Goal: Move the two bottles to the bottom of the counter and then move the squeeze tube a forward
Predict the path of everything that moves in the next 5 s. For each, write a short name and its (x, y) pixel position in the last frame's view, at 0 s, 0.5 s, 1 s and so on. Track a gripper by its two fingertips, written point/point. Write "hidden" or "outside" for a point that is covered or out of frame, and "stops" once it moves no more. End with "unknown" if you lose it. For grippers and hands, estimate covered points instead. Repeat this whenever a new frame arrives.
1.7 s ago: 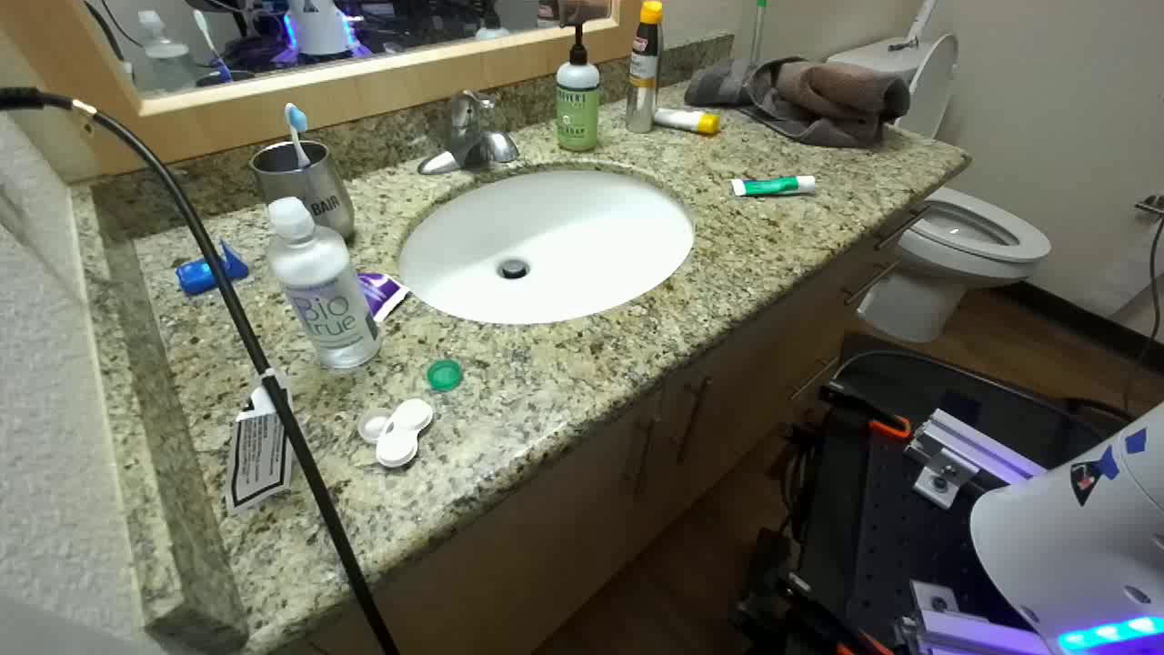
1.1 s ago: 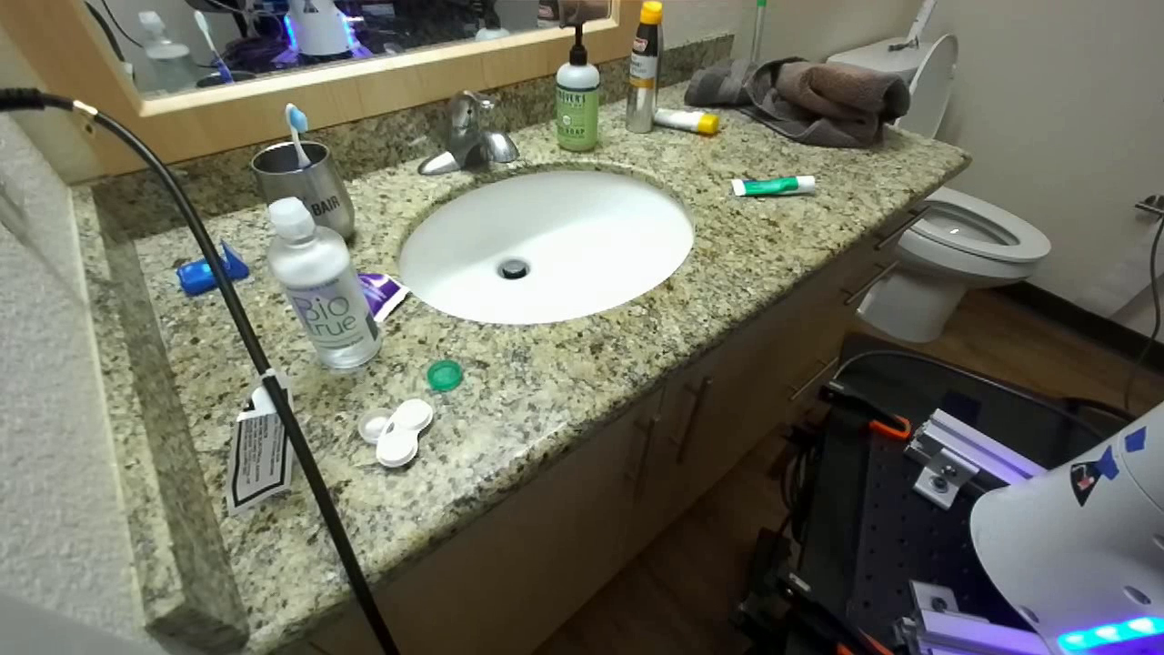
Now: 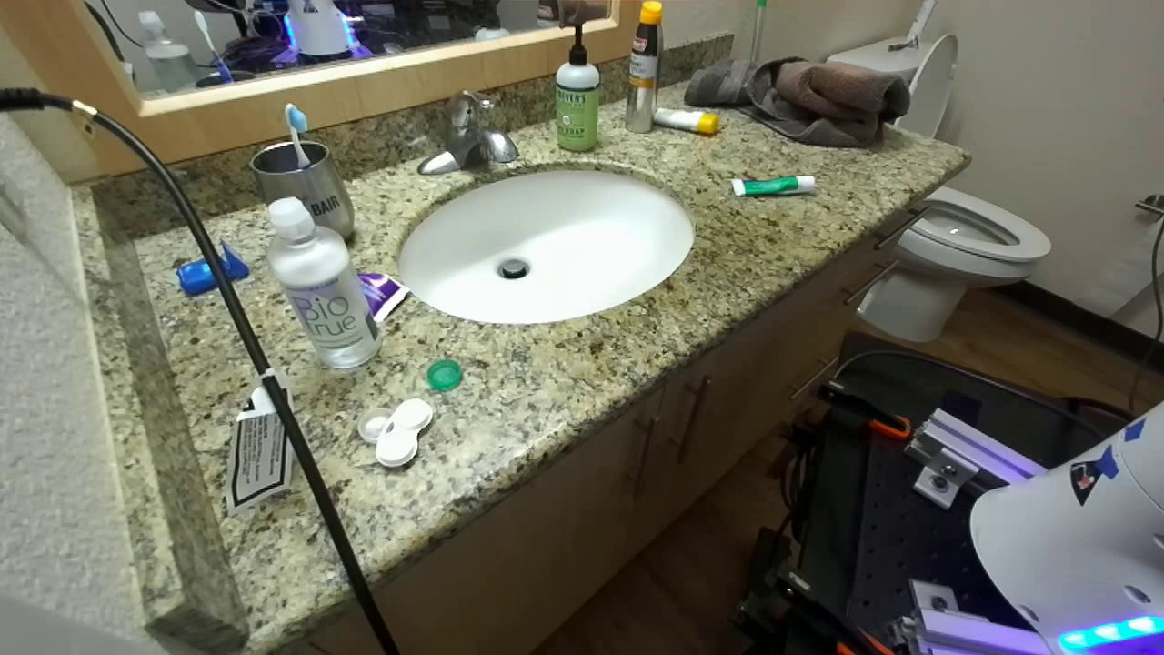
green soap pump bottle: (577, 98) (577, 98) (577, 98) (577, 98) (577, 98) (577, 98) (577, 98) (577, 98) (578, 100) (554, 84) (587, 72)
gripper: outside outside outside (590, 23)/(530, 7) (601, 37)/(545, 24) (608, 38)/(553, 26) (609, 42)/(554, 31) (617, 57)/(565, 48) (598, 61)/(574, 56) (570, 43)/(552, 37) (567, 47)/(548, 46)

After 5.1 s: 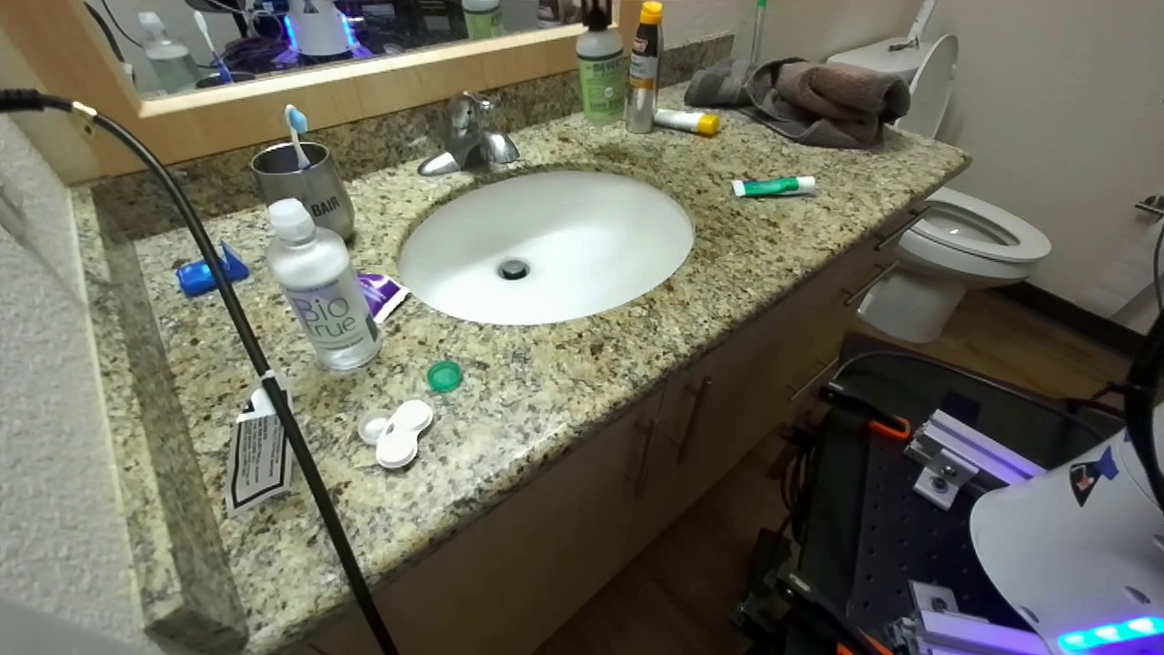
green soap pump bottle: (600, 69) (706, 74) (792, 87) (817, 110) (808, 98) (798, 86) (830, 100) (872, 121) (872, 128) (862, 130) (851, 129)
gripper: (604, 23)/(584, 24) outside (805, 53)/(784, 55) (845, 72)/(825, 71) (851, 75)/(831, 72) (830, 45)/(810, 40) (850, 60)/(829, 57) (904, 84)/(882, 83) (895, 94)/(874, 89) (891, 95)/(869, 89) (882, 109)/(828, 98)

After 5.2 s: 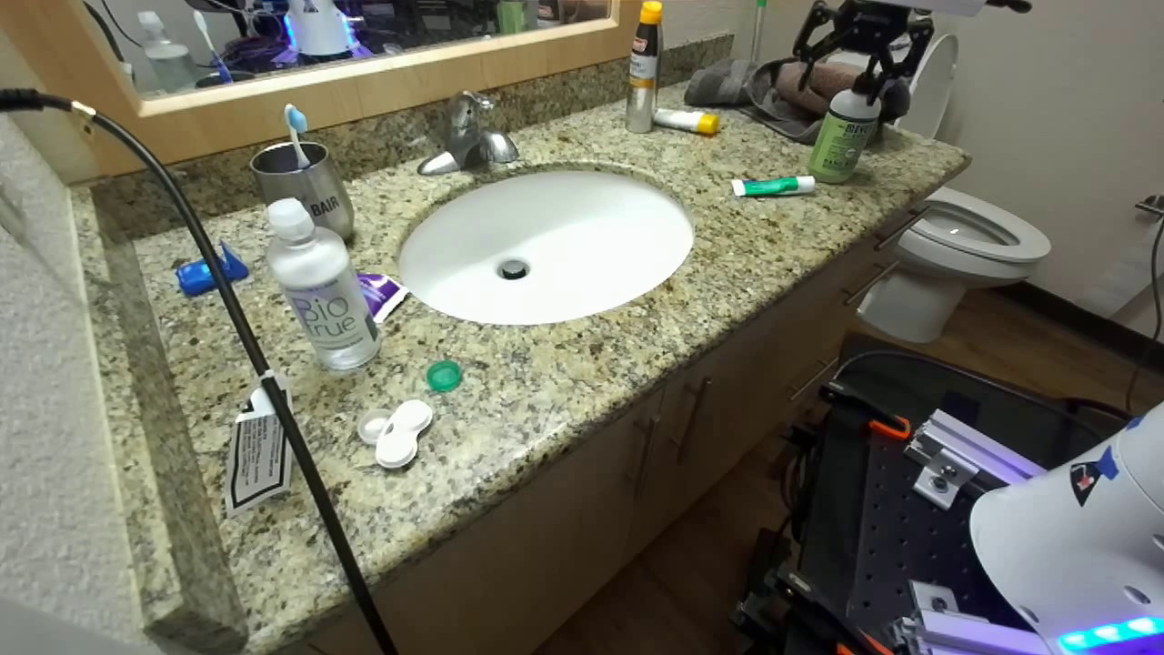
gripper: (866, 101)/(804, 89) (865, 54)/(799, 48) outside outside (787, 20)/(722, 26) outside (724, 8)/(660, 6) (654, 17)/outside (655, 18)/outside (677, 36)/(642, 17) (682, 43)/(648, 24)

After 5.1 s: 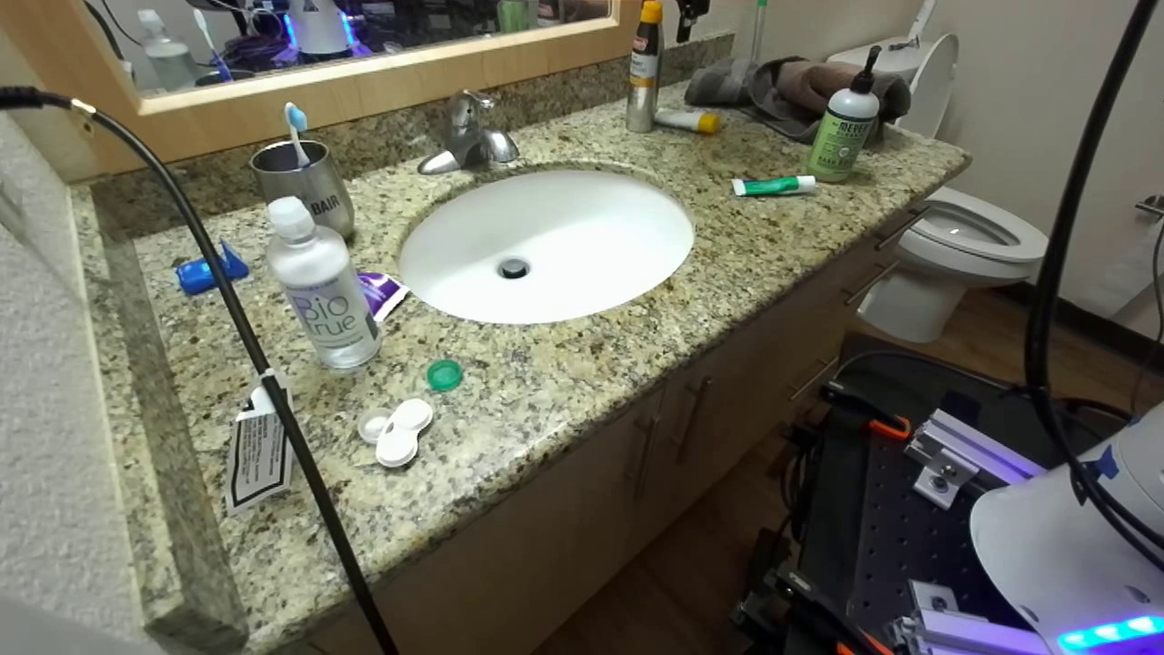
gripper: (681, 41)/(647, 21) (672, 41)/(637, 20) (672, 44)/(637, 23) (668, 48)/(648, 36) (684, 45)/(665, 34) (676, 31)/(653, 22) (666, 1)/outside (683, 26)/(641, 14) (708, 27)/(668, 13) (692, 32)/(653, 16) (691, 34)/(651, 18)

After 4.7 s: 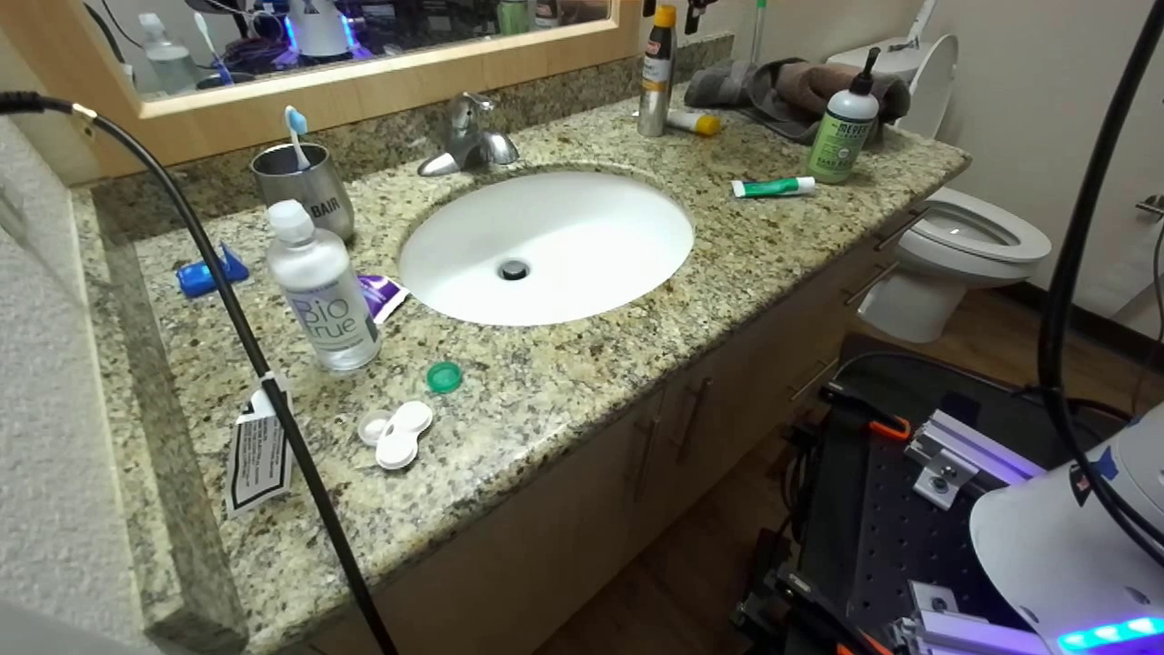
silver spray bottle with yellow cap: (657, 71) (657, 71) (659, 71) (659, 71) (653, 56) (666, 14) (709, 4) (730, 36) (785, 78) (816, 98) (807, 116)
gripper: (690, 31)/(651, 15) (689, 37)/(649, 22) (688, 50)/(650, 36) (678, 54)/(655, 45) (670, 44)/(646, 35) outside outside outside (800, 64)/(759, 67) (869, 54)/(829, 50) (825, 100)/(788, 98)

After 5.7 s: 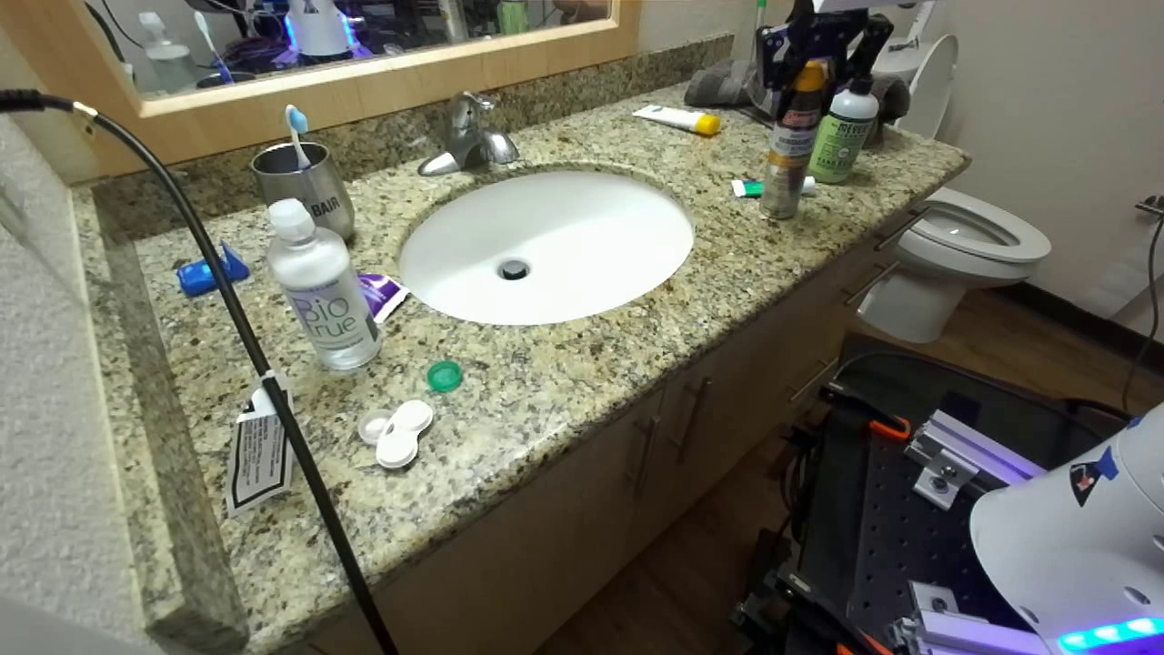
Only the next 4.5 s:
gripper: (816, 110)/(776, 115) (810, 112)/(770, 114) (810, 110)/(772, 110) (803, 106)/(765, 106) (818, 99)/(754, 102) outside outside outside (755, 13)/(691, 24) (757, 11)/(693, 24)

